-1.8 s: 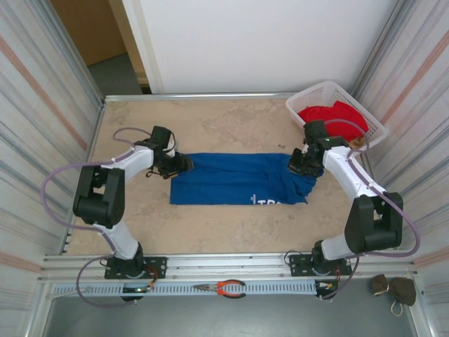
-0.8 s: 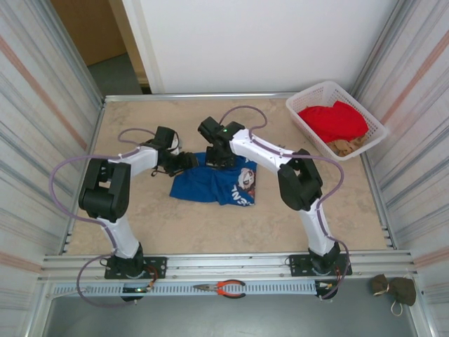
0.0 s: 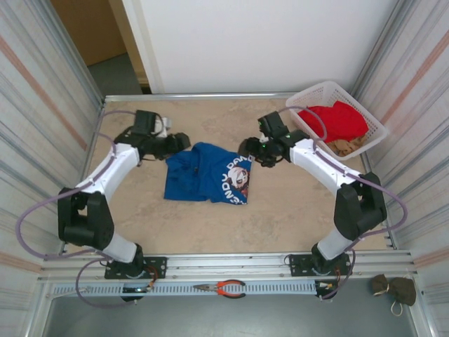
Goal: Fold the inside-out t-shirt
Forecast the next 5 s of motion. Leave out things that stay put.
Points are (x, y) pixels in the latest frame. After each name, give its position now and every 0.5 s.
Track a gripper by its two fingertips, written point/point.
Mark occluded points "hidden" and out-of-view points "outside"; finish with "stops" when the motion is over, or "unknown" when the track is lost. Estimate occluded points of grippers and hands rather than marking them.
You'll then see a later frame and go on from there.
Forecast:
blue t-shirt: (208, 175) (208, 175) (208, 175) (203, 178) (194, 183) (194, 183) (189, 180) (180, 177) (179, 177) (179, 177) (201, 170)
robot's left gripper: (176, 149)/(189, 143) (180, 181)/(197, 180) (178, 188)/(188, 186) (179, 176)/(179, 176) (162, 193)/(177, 187) (172, 159)/(187, 154) (179, 154)/(179, 154) (153, 155)/(153, 155) (139, 161)/(153, 150) (164, 195)/(178, 185) (179, 169)/(193, 161)
robot's right gripper: (241, 151)/(256, 157) (241, 164)/(256, 171) (240, 163)/(254, 170) (242, 162)/(255, 170) (240, 163)/(254, 171) (233, 168)/(247, 174) (235, 170)/(249, 177) (232, 165)/(246, 172) (219, 157)/(233, 163) (211, 153)/(219, 157) (242, 167)/(242, 167)

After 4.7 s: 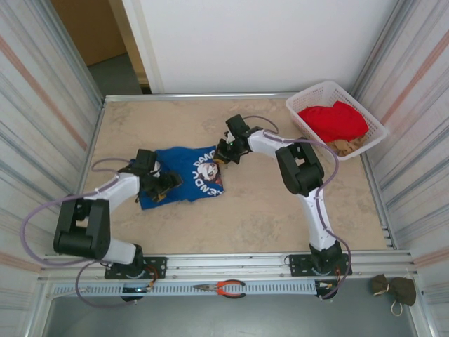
blue t-shirt: (179, 177) (217, 168) (226, 169) (226, 169) (226, 168) (226, 167) (221, 151) (219, 143) (223, 149) (230, 161) (231, 161)
robot's left gripper: (166, 193)/(180, 183) (200, 154)/(213, 148) (197, 143)/(211, 138) (198, 149)/(212, 146) (199, 151)/(211, 149) (201, 145)/(201, 145) (191, 128)/(192, 128) (175, 134)/(192, 127) (176, 129)/(194, 121) (186, 130)/(204, 126) (201, 128)/(219, 130)
robot's right gripper: (216, 157)/(216, 157) (251, 186)/(251, 186) (247, 170)/(262, 176) (252, 150)/(266, 156) (249, 149)/(259, 154) (253, 146)/(254, 146) (246, 114)/(246, 114) (237, 114)/(247, 120) (234, 144)/(242, 147) (246, 162)/(260, 168) (253, 134)/(271, 141)

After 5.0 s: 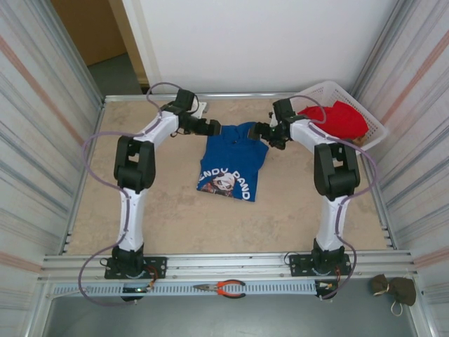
blue t-shirt: (231, 161) (230, 161) (230, 158) (230, 146) (231, 129) (231, 162) (231, 165) (229, 163) (229, 163) (229, 162) (198, 158)
robot's left gripper: (201, 128)/(219, 130) (208, 134)/(225, 136) (219, 139)/(219, 139) (212, 117)/(212, 117) (208, 97)/(208, 97) (210, 165)/(210, 165) (208, 157)/(208, 157) (189, 150)/(203, 147) (194, 171)/(213, 166) (201, 174)/(210, 172) (175, 162)/(175, 162)
robot's right gripper: (253, 134)/(271, 141) (243, 138)/(258, 142) (247, 142)/(248, 142) (249, 121)/(250, 121) (251, 100)/(252, 101) (247, 171)/(248, 171) (245, 144)/(246, 144) (248, 139)/(259, 143) (243, 150)/(253, 153) (260, 145)/(271, 149) (289, 146)/(301, 153)

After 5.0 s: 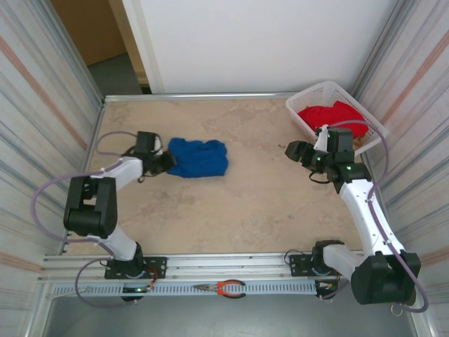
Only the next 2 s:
blue t-shirt: (198, 158) (163, 154) stops
robot's left gripper: (174, 162)/(174, 162) (108, 149)/(129, 138) (131, 165)/(155, 161) (135, 158)/(158, 157) (139, 155)/(162, 156)
robot's right gripper: (289, 147)/(301, 153) (293, 150)/(313, 161) (311, 155)/(335, 163) (304, 156)/(328, 160) (303, 154)/(326, 158)

